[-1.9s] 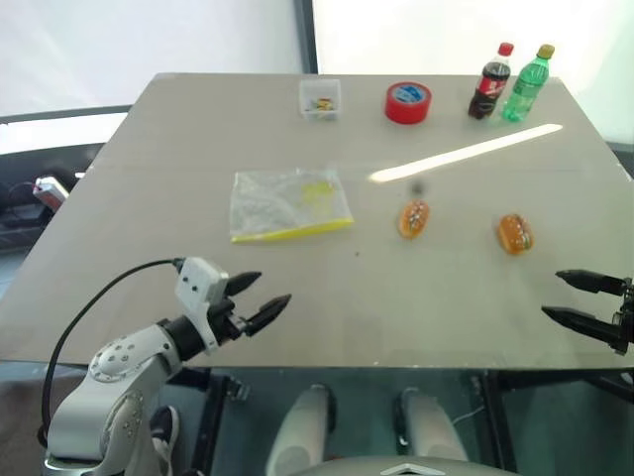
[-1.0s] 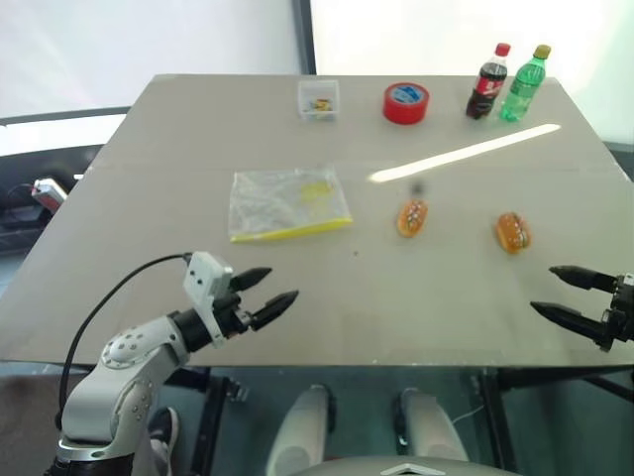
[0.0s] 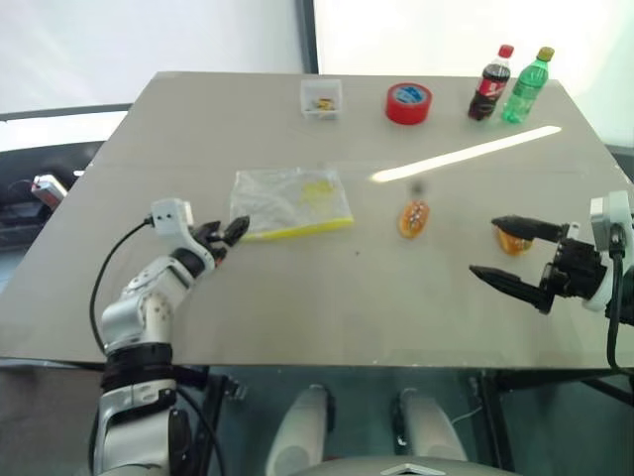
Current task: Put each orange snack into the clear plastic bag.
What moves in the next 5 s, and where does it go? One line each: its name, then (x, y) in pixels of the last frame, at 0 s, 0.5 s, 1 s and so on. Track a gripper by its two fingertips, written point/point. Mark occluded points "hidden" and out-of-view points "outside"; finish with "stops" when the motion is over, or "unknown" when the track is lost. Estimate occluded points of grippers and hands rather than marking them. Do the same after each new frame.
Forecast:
clear plastic bag with yellow zipper: (288, 204) (300, 203) (329, 215) (345, 227) (338, 222) (334, 197) (331, 190) (327, 190) (326, 192) (328, 192) (333, 187)
orange hot dog snack: (514, 233) (522, 238) (513, 235) (509, 233) (510, 233) (512, 233) (505, 229) (502, 227) stops
left gripper: (220, 222)/(249, 216) (250, 239)/(259, 215) (287, 240)/(291, 226) (309, 247)/(312, 244) (304, 238)/(309, 237) (301, 177)/(320, 188) (295, 200)/(313, 220) (304, 211)/(318, 234) (309, 211)/(321, 235) (314, 221)/(319, 229) (316, 220)/(320, 224)
right gripper: (491, 220)/(469, 267) (485, 214)/(460, 259) (434, 222)/(417, 266) (388, 220)/(381, 258) (379, 223)/(381, 231) (377, 194)/(376, 200) (375, 191)/(374, 197) (369, 187)/(369, 193) (369, 187)/(369, 193) (372, 183)/(369, 203) (380, 189)/(376, 199)

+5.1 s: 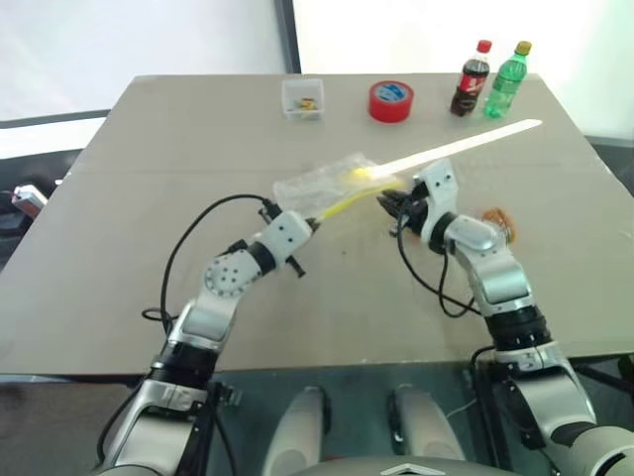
clear plastic bag with yellow zipper: (334, 185) (339, 187) (335, 189) (341, 199) (342, 201) (343, 194) (347, 186) (347, 186) (343, 186) (346, 187) (351, 189)
left gripper: (316, 219)/(320, 223) (321, 218)/(325, 222) (322, 220)/(326, 224) (330, 224)/(334, 228) (330, 223)/(333, 227) (329, 218)/(333, 222) (326, 213)/(329, 217) (322, 211)/(326, 215) (322, 210)/(326, 214) (326, 211)/(329, 215) (331, 212)/(335, 216)
right gripper: (382, 191)/(377, 197) (364, 194)/(360, 197) (355, 198)/(352, 201) (356, 197)/(353, 200) (363, 199)/(360, 202) (360, 178)/(354, 214) (375, 175)/(370, 218) (377, 183)/(366, 220) (372, 192)/(360, 205) (362, 196)/(359, 200) (355, 201)/(352, 206)

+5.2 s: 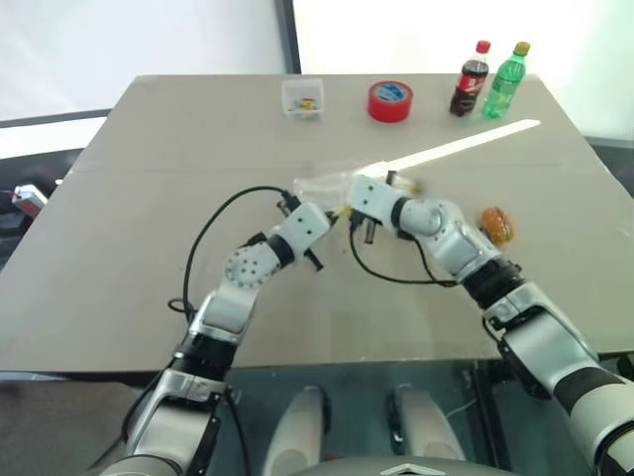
orange hot dog snack: hidden hidden hidden hidden hidden hidden (416, 215) (415, 215) (401, 209) (398, 210) (392, 210)
left gripper: (334, 212)/(338, 216) (336, 213)/(340, 217) (338, 213)/(342, 217) (340, 213)/(344, 217) (338, 211)/(341, 215) (330, 209)/(333, 213) (327, 211)/(330, 215) (326, 213)/(330, 216) (335, 215)/(339, 219) (341, 216)/(344, 220) (346, 217)/(349, 221)
right gripper: (352, 203)/(350, 208) (359, 201)/(354, 213) (368, 196)/(360, 215) (372, 191)/(365, 219) (376, 183)/(371, 220) (408, 182)/(390, 217) (429, 207)/(401, 226) (421, 215)/(406, 224) (405, 211)/(393, 220) (402, 212)/(390, 221) (396, 212)/(386, 221)

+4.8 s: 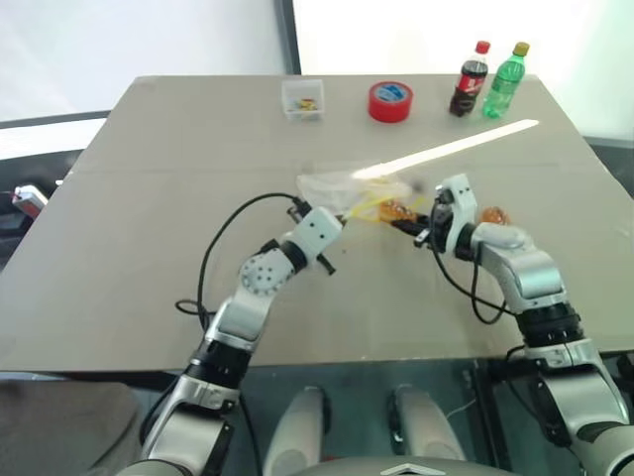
orange hot dog snack: (398, 212) (383, 207) (369, 201) (368, 206) stops
orange hot dog snack: (496, 226) (498, 227) (499, 227) (499, 227) hidden (494, 225) (494, 225) (494, 225) (496, 226) (497, 225) (497, 207)
left gripper: (343, 216)/(346, 220) (350, 219)/(354, 223) (358, 221)/(362, 225) (348, 219)/(352, 224) stops
right gripper: (401, 214)/(390, 223) (388, 208)/(379, 218) (375, 202)/(368, 213) (404, 212)/(390, 228) (446, 218)/(428, 233) (490, 218)/(470, 225) (513, 218)/(486, 223) (520, 217)/(482, 223) (515, 218)/(479, 224) (508, 220)/(477, 225) (504, 202)/(479, 206)

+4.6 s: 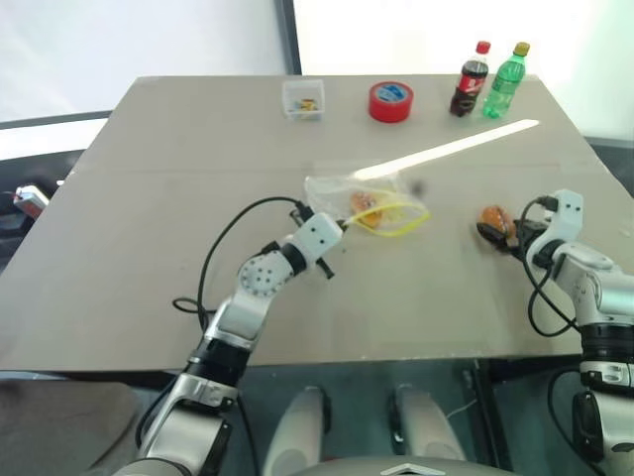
orange hot dog snack: (497, 225) (497, 202) (496, 179) (488, 167) (431, 248) (415, 228) (403, 213) (388, 203) (387, 208) (387, 211) (396, 205)
left gripper: (344, 221)/(347, 225) (345, 221)/(348, 225) (345, 220)/(348, 224) (346, 221)/(349, 225) (348, 222)/(351, 226) (354, 225)/(357, 229) (362, 229)/(365, 234) (368, 231)/(371, 236) (365, 229)/(368, 234) (363, 227)/(366, 232) (363, 218)/(366, 223)
right gripper: (508, 220)/(477, 225) (503, 197)/(479, 201) (498, 175)/(482, 176) (487, 160)/(477, 161) (427, 244)/(418, 248) (415, 226)/(405, 233) (407, 212)/(396, 222) (408, 204)/(388, 220) (427, 200)/(408, 223) (438, 199)/(422, 224) (430, 196)/(428, 203)

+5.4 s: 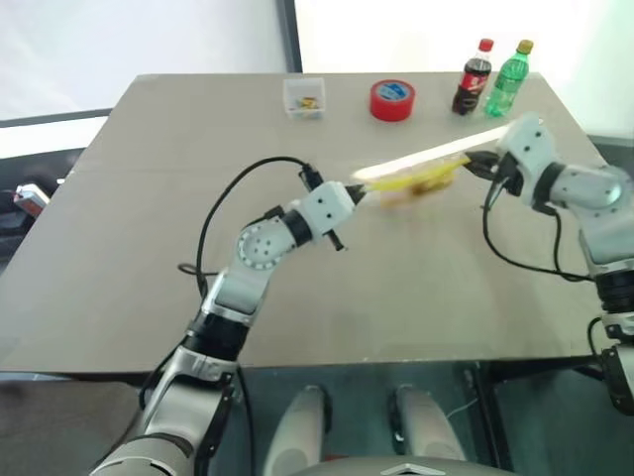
clear plastic bag with yellow zipper: (409, 182) (405, 212) (409, 213) (410, 215) (410, 217) (410, 217) (410, 217) (410, 216) (398, 219) (386, 220) (386, 228)
orange hot dog snack: (399, 194) (404, 215) (406, 220) (407, 222) (406, 224) (406, 224) (406, 224) (406, 224) (397, 224) (386, 215) (388, 216)
orange hot dog snack: (432, 182) (424, 225) (426, 228) (427, 227) (428, 229) (428, 229) (428, 229) (428, 229) (414, 237) (400, 242) (402, 244)
left gripper: (363, 185)/(366, 191) (365, 186)/(368, 191) (376, 189)/(379, 195) (378, 189)/(380, 195) (375, 192)/(377, 197) (376, 191)/(378, 197) (377, 190)/(379, 196) (376, 189)/(378, 195) (357, 199)/(360, 203) (344, 206)/(348, 210) (356, 218)/(364, 223)
right gripper: (465, 154)/(463, 163) (458, 166)/(452, 192) (396, 181)/(391, 208) (380, 183)/(375, 209) (376, 192)/(375, 197) (378, 192)/(377, 197) (379, 191)/(378, 196) (379, 189)/(378, 196) (412, 198)/(411, 203) (444, 199)/(441, 206) (416, 203)/(413, 215)

